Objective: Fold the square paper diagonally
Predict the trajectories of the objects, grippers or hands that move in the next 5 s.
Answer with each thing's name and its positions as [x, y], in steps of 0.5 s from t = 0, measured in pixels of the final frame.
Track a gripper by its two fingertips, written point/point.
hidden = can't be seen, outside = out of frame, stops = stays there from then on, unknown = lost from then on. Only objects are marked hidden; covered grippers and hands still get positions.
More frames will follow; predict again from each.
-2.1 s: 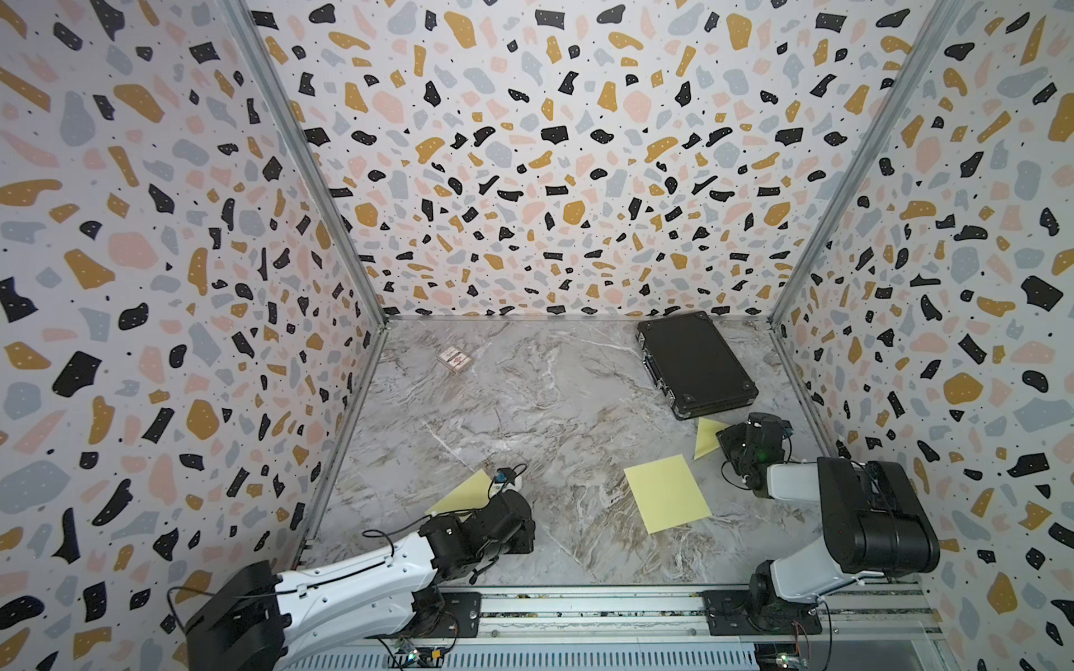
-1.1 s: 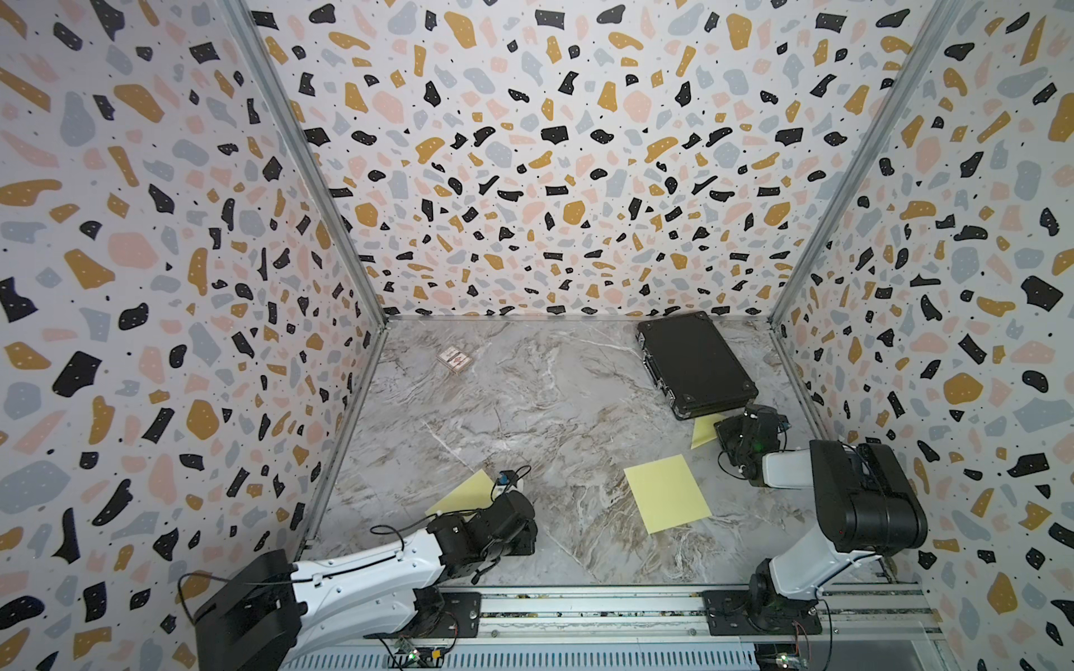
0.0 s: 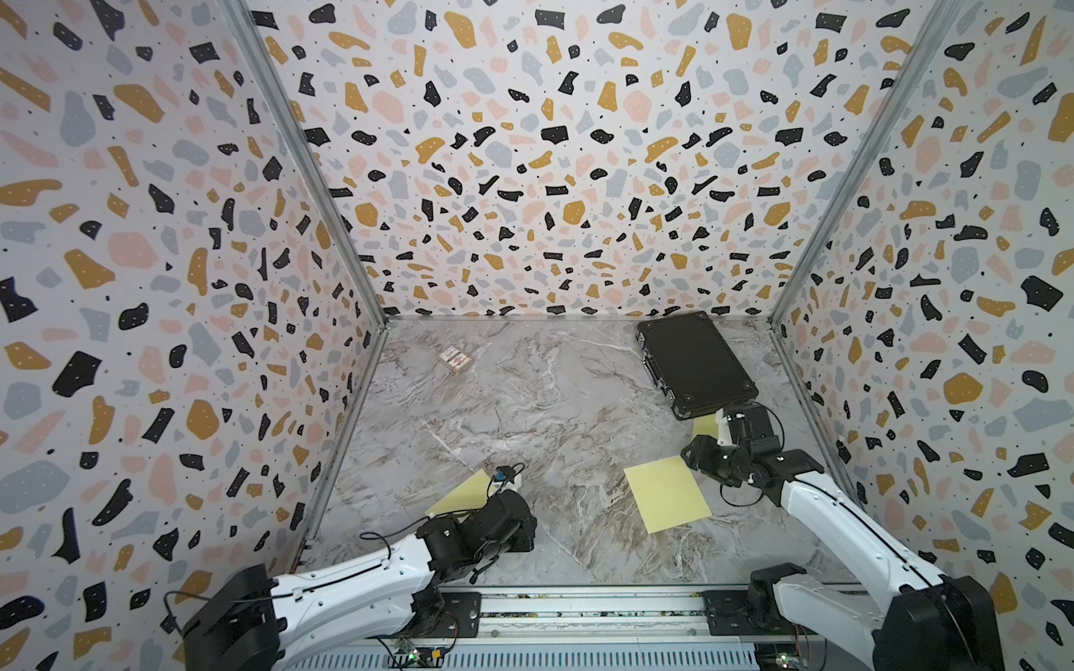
yellow square paper: [668, 493] [668, 493] [648, 492] [610, 511] [579, 527] stops
robot's left gripper: [528, 522]/[537, 521] [528, 517]/[537, 516] [510, 514]/[517, 513] [503, 514]/[510, 513] [532, 522]/[538, 521] [559, 510]/[560, 510] stops
robot's right gripper: [681, 452]/[701, 463] [660, 495]/[681, 497] [632, 498]/[651, 496] [573, 525]/[589, 517] [573, 530]/[590, 521] [613, 517]/[631, 513] [621, 523]/[640, 524] [616, 525]/[635, 528] [597, 519]/[613, 524] [577, 500]/[591, 506] [576, 502]/[590, 508]

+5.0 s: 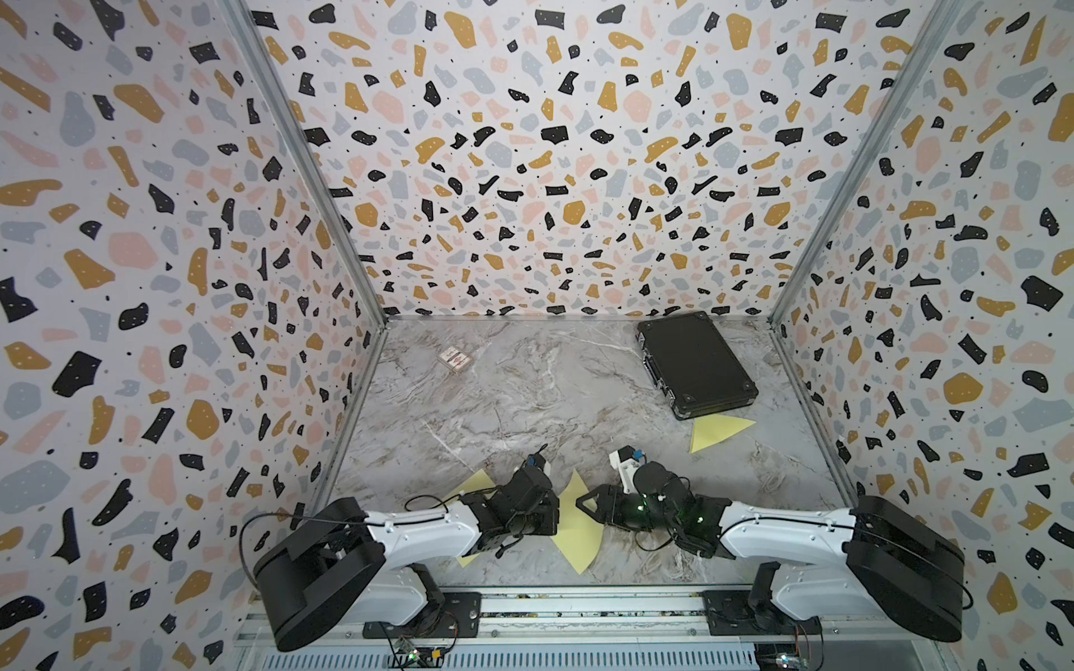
yellow square paper: [576, 523] [579, 523] [583, 523] [592, 527] [606, 527] [610, 528] [611, 528] [609, 527] [604, 520] stops
robot's right gripper: [576, 502]/[590, 508] [599, 520]/[616, 526] [612, 519]/[622, 523] [627, 522]/[628, 522] [641, 514]/[641, 514] [644, 516]/[645, 516] [644, 517]/[644, 517] [641, 516]/[642, 516] [604, 507]/[605, 507] [590, 524]/[591, 524] [583, 520]/[584, 520]

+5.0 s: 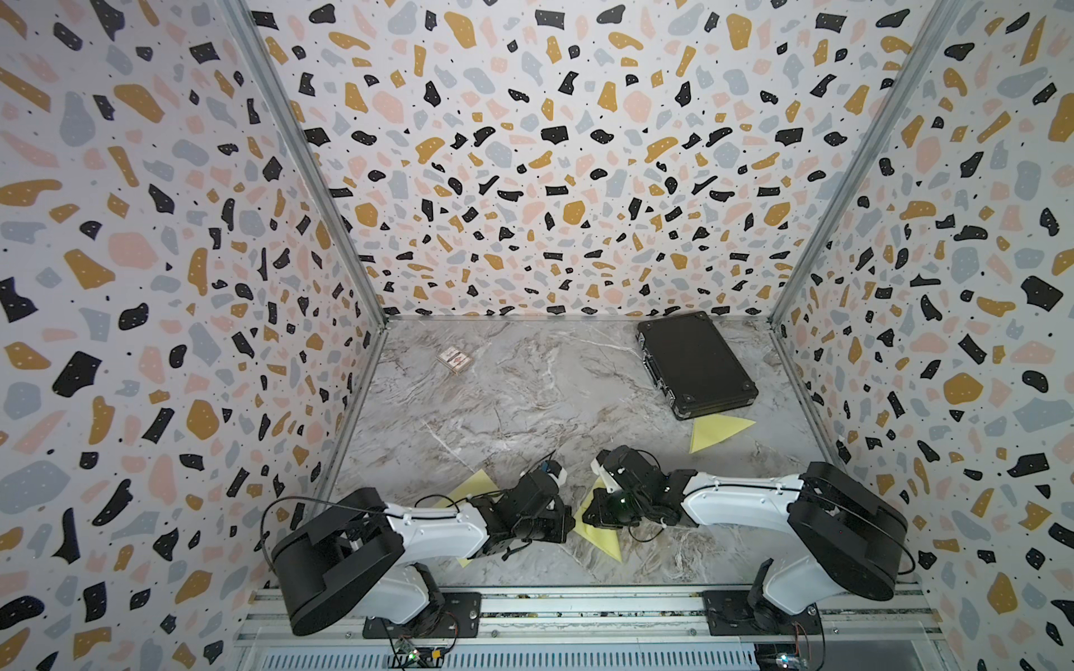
robot's right gripper: [583, 520]/[584, 520] [582, 524]/[583, 524] [581, 524]/[582, 524] [581, 525]/[582, 525] [573, 523]/[584, 524] [582, 525]/[584, 525] [583, 525]/[584, 525] [584, 526]/[586, 526] [582, 516]/[590, 517] [597, 506]/[620, 508] [586, 519]/[606, 523]

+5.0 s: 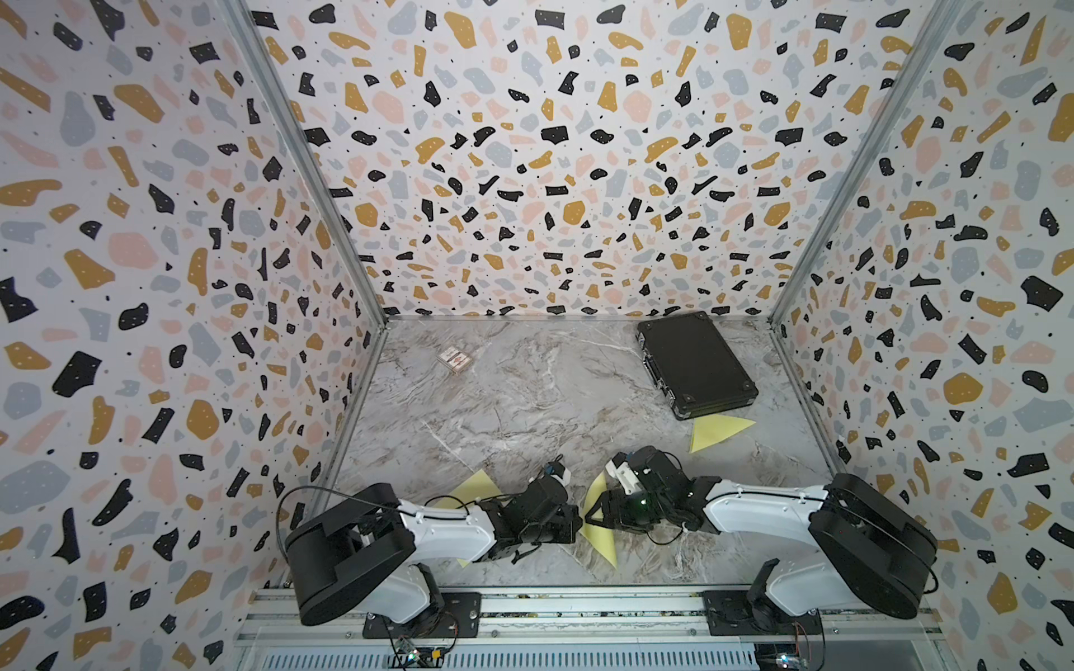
robot's right gripper: [586, 519]/[606, 523] [589, 516]/[600, 520] [596, 516]/[599, 517] [594, 514]/[603, 517] [597, 504]/[605, 506] [598, 497]/[602, 498] [598, 486]/[599, 486] [595, 474]/[597, 474] [593, 470]/[597, 471] [594, 469]/[595, 469] [611, 489]/[625, 494]

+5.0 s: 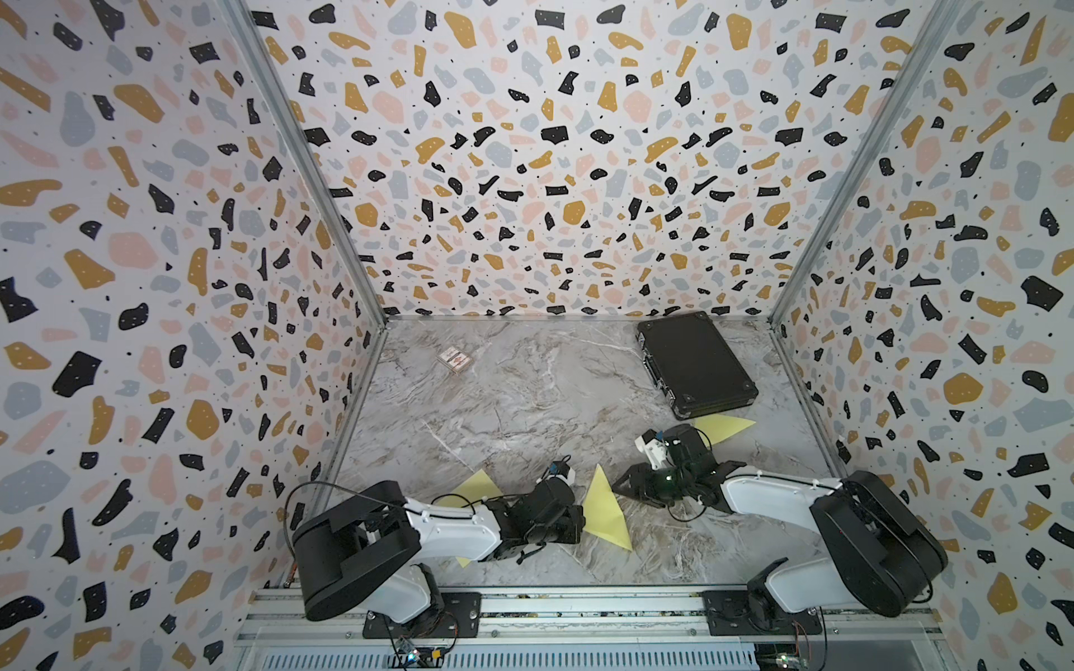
robot's right gripper: [611, 489]/[625, 494] [608, 516]/[617, 521] [608, 519]/[609, 520] [608, 518]/[617, 526] [612, 527]/[612, 527] [613, 526]/[621, 533] [617, 538]/[618, 538] [616, 537]/[623, 542] [619, 546]/[620, 547] [612, 538]/[621, 543] [605, 515]/[613, 519]

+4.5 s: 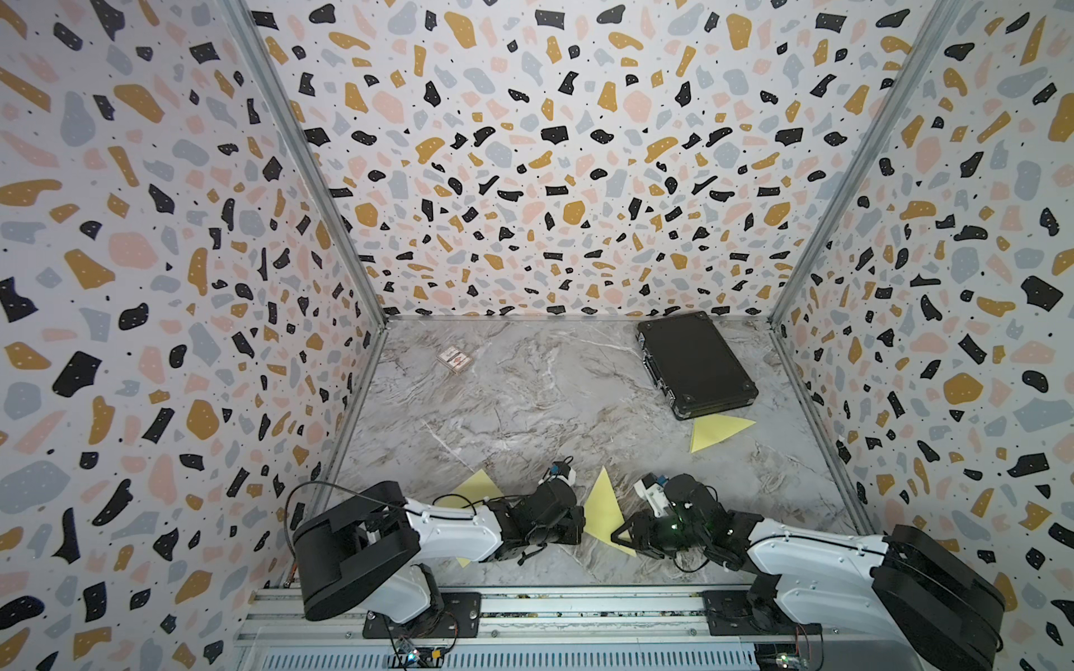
yellow square paper: [606, 517] [606, 515] [607, 513] [654, 468] [682, 440] [675, 441] [675, 440] [679, 435] [682, 432] stops
robot's left gripper: [582, 521]/[583, 521] [582, 521]/[583, 521] [580, 526]/[581, 526] [567, 512]/[572, 513] [551, 520]/[555, 520] stops
robot's right gripper: [612, 538]/[621, 543] [605, 515]/[613, 519] [614, 510]/[614, 510] [661, 453]/[662, 453] [666, 425]/[667, 425] [652, 431]/[653, 430] stops

